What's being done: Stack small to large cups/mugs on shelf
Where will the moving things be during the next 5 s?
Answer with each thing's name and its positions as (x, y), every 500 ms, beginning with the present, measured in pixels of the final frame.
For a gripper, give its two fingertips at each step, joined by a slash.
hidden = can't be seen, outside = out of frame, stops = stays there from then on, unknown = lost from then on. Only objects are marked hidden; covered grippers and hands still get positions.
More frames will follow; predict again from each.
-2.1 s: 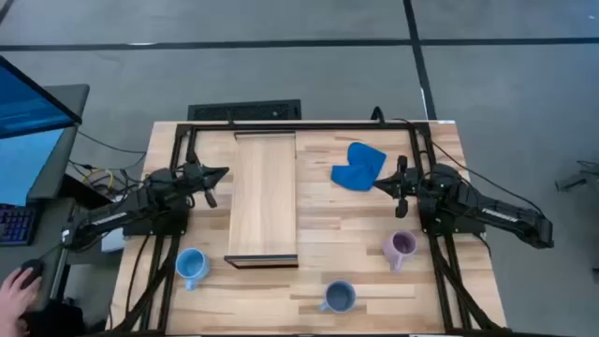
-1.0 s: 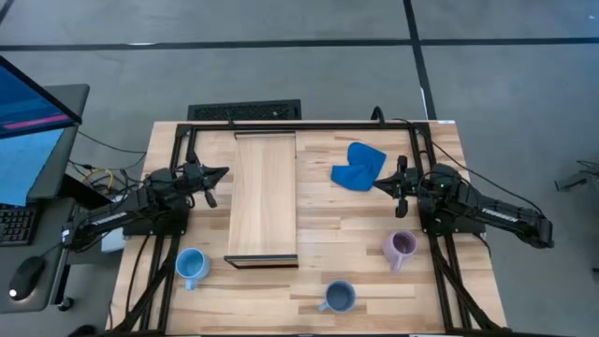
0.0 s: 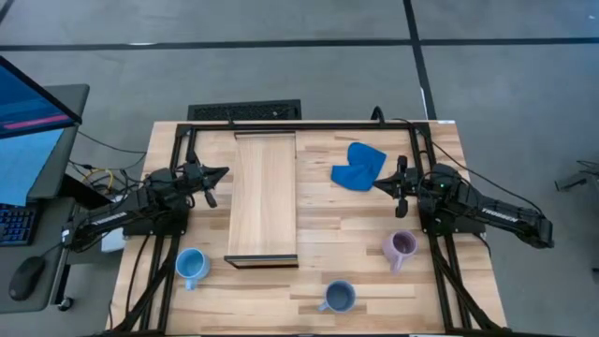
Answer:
robot's left gripper: (229, 168)/(229, 168) (229, 168)/(229, 168) (229, 168)/(229, 168) (229, 168)/(229, 168) (229, 168)/(229, 168) (229, 168)/(229, 168) (229, 168)/(229, 168) (229, 168)/(229, 168) (229, 168)/(229, 168) (228, 166)/(229, 170) (225, 178)/(225, 185)

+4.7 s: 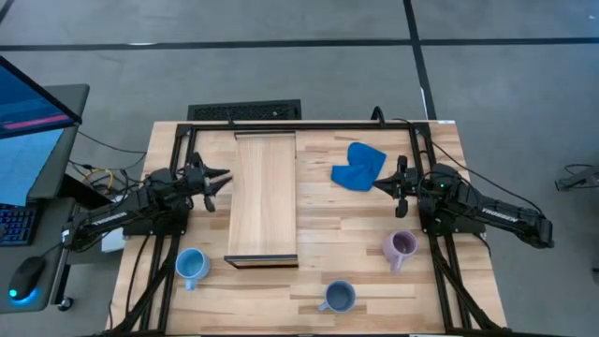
robot's left gripper: (230, 171)/(232, 177) (218, 177)/(218, 184) (221, 192)/(219, 199) (199, 205)/(199, 212) (199, 220)/(198, 227) (198, 223)/(196, 230) (198, 226)/(197, 233) (194, 239)/(191, 247) (199, 250)/(195, 258) (199, 245)/(197, 253) (193, 247)/(191, 255)

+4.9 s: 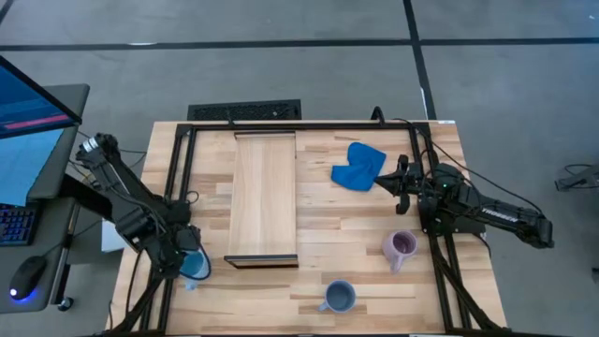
light blue mug: (192, 266) (192, 266) (192, 266) (192, 266) (192, 266) (192, 264) (195, 260) (194, 250) (197, 233) (205, 212) (221, 207)
robot's left gripper: (191, 248)/(190, 255) (194, 249)/(193, 257) (196, 249)/(194, 256) (191, 244)/(191, 251) (195, 246)/(195, 247) (195, 246)/(195, 246) (196, 242)/(196, 242) (187, 233)/(187, 233) (189, 226)/(189, 226) (192, 199)/(192, 199) (206, 199)/(206, 199)

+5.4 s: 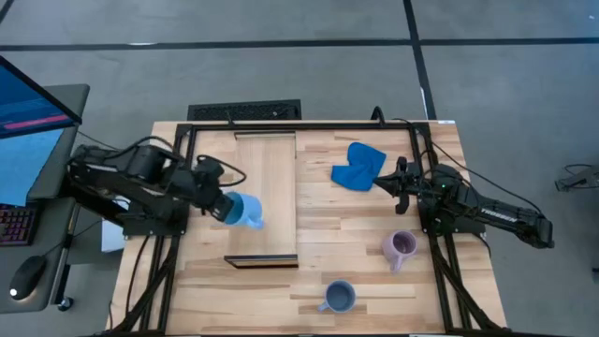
light blue mug: (241, 210) (262, 217) (258, 216) (257, 227) (258, 229) (258, 229) (257, 231) (257, 233) (258, 234) (263, 233) (262, 238)
robot's left gripper: (226, 202)/(226, 202) (247, 210)/(247, 210) (242, 214)/(242, 214) (241, 222)/(241, 222) (240, 224)/(242, 224) (242, 222)/(244, 223) (238, 228)/(245, 229) (241, 238)/(248, 238) (245, 242)/(251, 241) (248, 238)/(255, 237) (247, 248)/(253, 247)

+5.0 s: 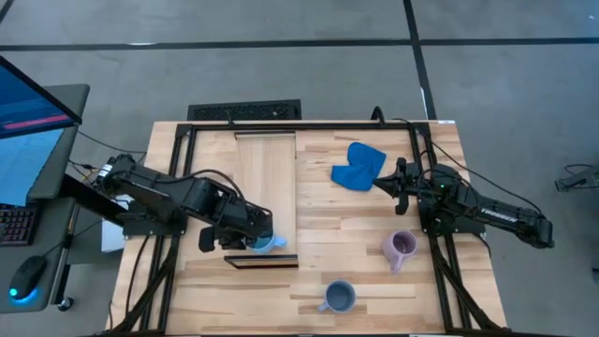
robot's left gripper: (247, 248)/(253, 247) (248, 249)/(254, 247) (249, 245)/(256, 243) (251, 244)/(258, 243) (250, 237)/(257, 236) (253, 223)/(260, 223) (252, 221)/(259, 220) (245, 227)/(251, 225) stops

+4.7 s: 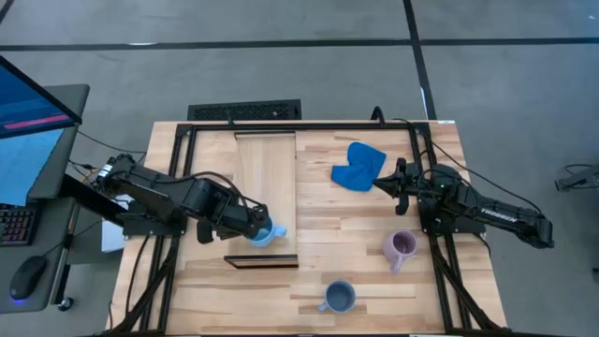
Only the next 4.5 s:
robot's left gripper: (243, 232)/(250, 231) (242, 221)/(249, 219) (239, 174)/(245, 175) (236, 155)/(243, 159) (222, 175)/(225, 178) (218, 179)/(219, 180) (218, 182)/(218, 182) stops
robot's right gripper: (372, 182)/(372, 181) (372, 182)/(372, 181) (372, 182)/(372, 181) (372, 183)/(372, 181) (377, 183)/(377, 182) (379, 190)/(378, 188) (363, 196)/(362, 195) (356, 220)/(356, 218) (340, 222)/(340, 219) (324, 218)/(326, 209)

